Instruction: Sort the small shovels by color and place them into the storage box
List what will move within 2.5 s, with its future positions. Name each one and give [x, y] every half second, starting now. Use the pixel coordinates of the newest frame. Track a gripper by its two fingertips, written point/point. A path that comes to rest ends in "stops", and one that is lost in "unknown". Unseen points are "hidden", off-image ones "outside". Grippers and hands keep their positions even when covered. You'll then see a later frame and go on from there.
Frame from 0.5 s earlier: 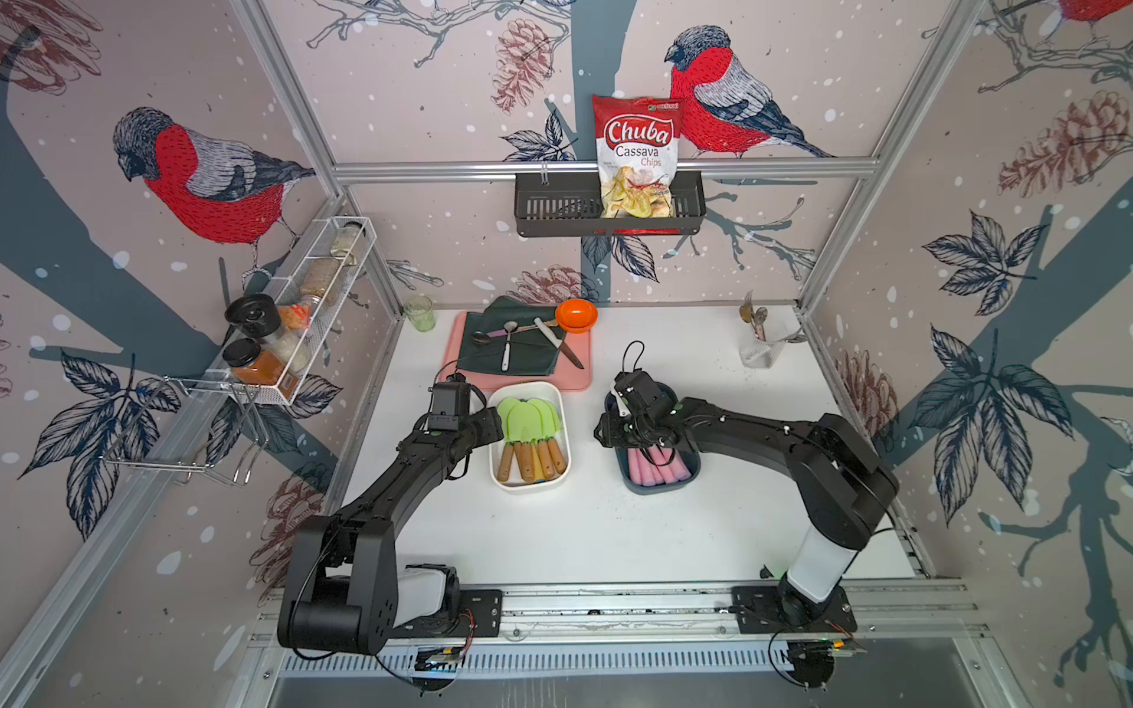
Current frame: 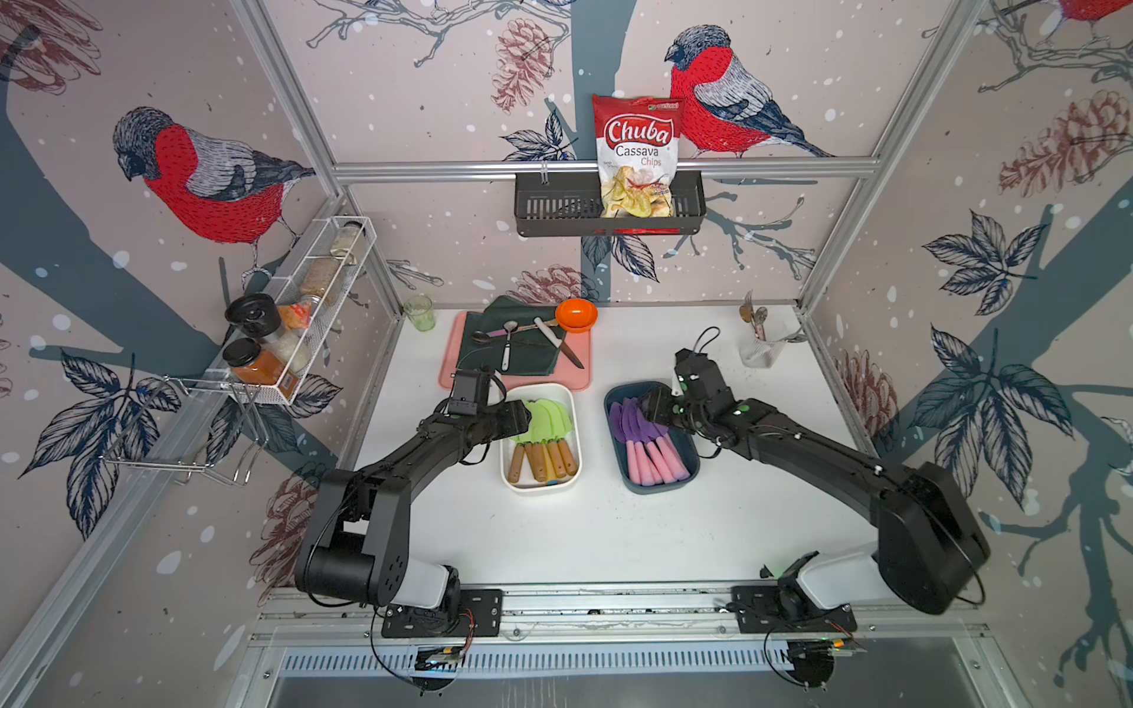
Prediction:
robot's left gripper: [504, 423]/[530, 416] [509, 415]/[543, 413] [459, 414]/[501, 417] [438, 400]/[482, 397] stops
robot's right gripper: [637, 403]/[656, 408] [724, 387]/[757, 401] [770, 408]/[810, 427] [748, 398]/[790, 407] stops

